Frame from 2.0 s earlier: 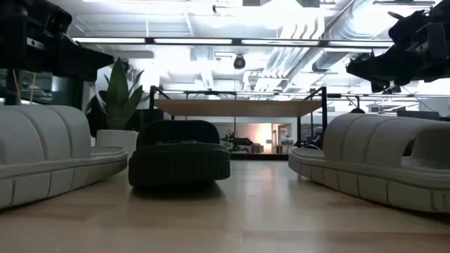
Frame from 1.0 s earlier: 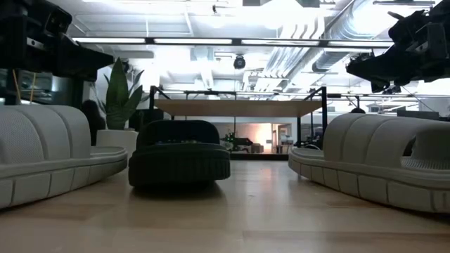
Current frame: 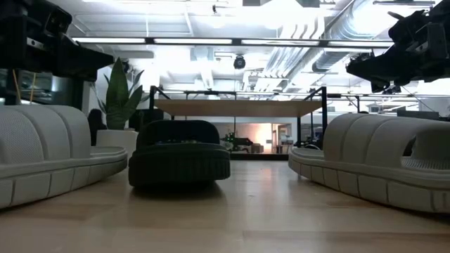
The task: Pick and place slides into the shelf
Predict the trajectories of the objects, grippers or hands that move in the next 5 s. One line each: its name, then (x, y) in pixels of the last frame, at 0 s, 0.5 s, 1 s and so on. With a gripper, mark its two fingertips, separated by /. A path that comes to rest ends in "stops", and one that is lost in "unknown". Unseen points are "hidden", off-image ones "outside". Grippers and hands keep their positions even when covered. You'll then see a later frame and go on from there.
robot's left gripper: (114, 48)/(114, 48) (114, 48)/(114, 48) (114, 48)/(114, 48) (114, 48)/(114, 48) (114, 46)/(114, 45) (114, 45)/(114, 45) (115, 44)/(115, 44) (117, 30)/(117, 30) stops
robot's right gripper: (346, 70)/(346, 70) (346, 70)/(346, 70) (346, 70)/(346, 70) (346, 70)/(346, 70) (346, 70)/(346, 70) (346, 70)/(346, 70) (346, 70)/(346, 70) (347, 56)/(347, 56) (352, 47)/(352, 47) (355, 29)/(355, 29) (340, 18)/(340, 18)

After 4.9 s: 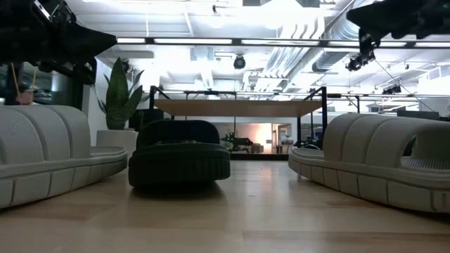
robot's left gripper: (116, 28)/(116, 28) (116, 29)/(116, 29) (117, 31)/(117, 31) (117, 31)/(117, 31) (117, 31)/(117, 31) (118, 32)/(118, 32) (118, 32)/(118, 32) (118, 32)/(118, 32) (118, 33)/(118, 33) (118, 37)/(118, 37) (118, 37)/(118, 37)
robot's right gripper: (346, 17)/(346, 17) outside outside (366, 7)/(366, 7) (395, 18)/(395, 18) (430, 43)/(430, 43) (442, 45)/(442, 45) outside outside outside outside

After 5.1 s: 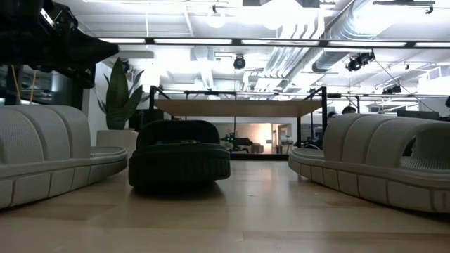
black slide sandal: (430, 146) (430, 146) (430, 146) (430, 141) (426, 129) (409, 101) (387, 70) (369, 53) (352, 44) (335, 44) (320, 51)
robot's right gripper: outside outside/(447, 110) outside/(444, 112) outside (435, 107)/(435, 107) (394, 84)/(394, 84) (358, 56)/(358, 56) (338, 51)/(338, 51) (328, 33)/(328, 33) (320, 33)/(320, 33) (306, 43)/(306, 43)

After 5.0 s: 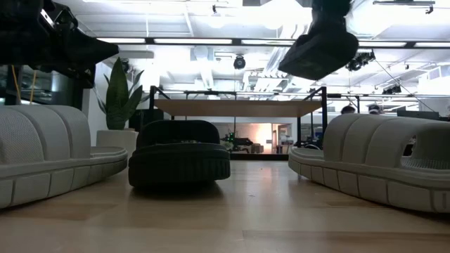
black slide sandal: (320, 51) (299, 54) (292, 67) (288, 77) (285, 86) (288, 90) (293, 92) (298, 93) (301, 94) stops
robot's left gripper: (118, 38)/(118, 38) (118, 38)/(118, 38) (119, 43)/(119, 42) (119, 42)/(119, 42) (119, 43)/(119, 42) (119, 48)/(119, 48) stops
robot's right gripper: (306, 43)/(306, 43) (288, 43)/(288, 43) (281, 59)/(281, 59) (278, 64)/(278, 64) (277, 78)/(277, 78) (279, 84)/(279, 84) (282, 85)/(282, 85) (288, 87)/(288, 87) (289, 91)/(289, 91) (289, 93)/(289, 92) (290, 96)/(290, 91)

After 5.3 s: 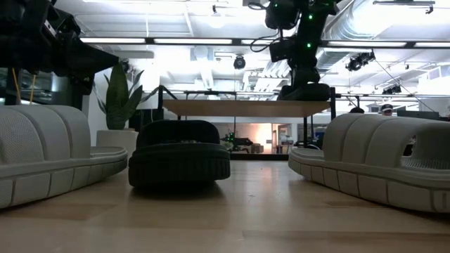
robot's right gripper: (293, 93)/(292, 88) (296, 78)/(295, 73) (290, 72)/(289, 70) (264, 40)/(262, 44) (245, 46)/(245, 52) (218, 63)/(217, 71) (210, 71)/(207, 80) (205, 92)/(201, 101) (197, 104)/(193, 112) (196, 111)/(192, 120) (197, 121)/(194, 130)

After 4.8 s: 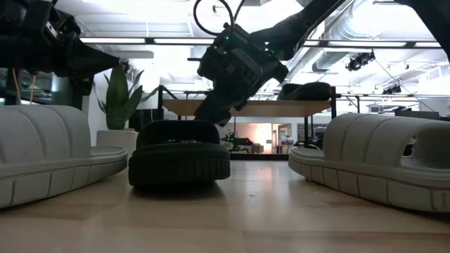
black slide sandal: (179, 155) (179, 155) (157, 158) (138, 162) (134, 167) (132, 169) (131, 169) (136, 163) (145, 154) (157, 141) (167, 132)
robot's left gripper: (119, 51)/(119, 51) (119, 50)/(119, 50) (119, 51)/(119, 50) (119, 50)/(119, 50) (119, 51)/(119, 50) (119, 51)/(119, 50) (119, 51)/(119, 51) (119, 51)/(119, 51) (119, 49)/(119, 49) (111, 41)/(111, 41) (109, 16)/(109, 16)
robot's right gripper: (197, 115)/(193, 125) (197, 131)/(193, 141) (213, 115)/(202, 136) (207, 122)/(197, 142) (206, 122)/(197, 141) (199, 130)/(198, 131) (198, 131)/(198, 131) (201, 132)/(200, 132) (206, 116)/(206, 116) (210, 93)/(210, 93) (215, 60)/(215, 61)

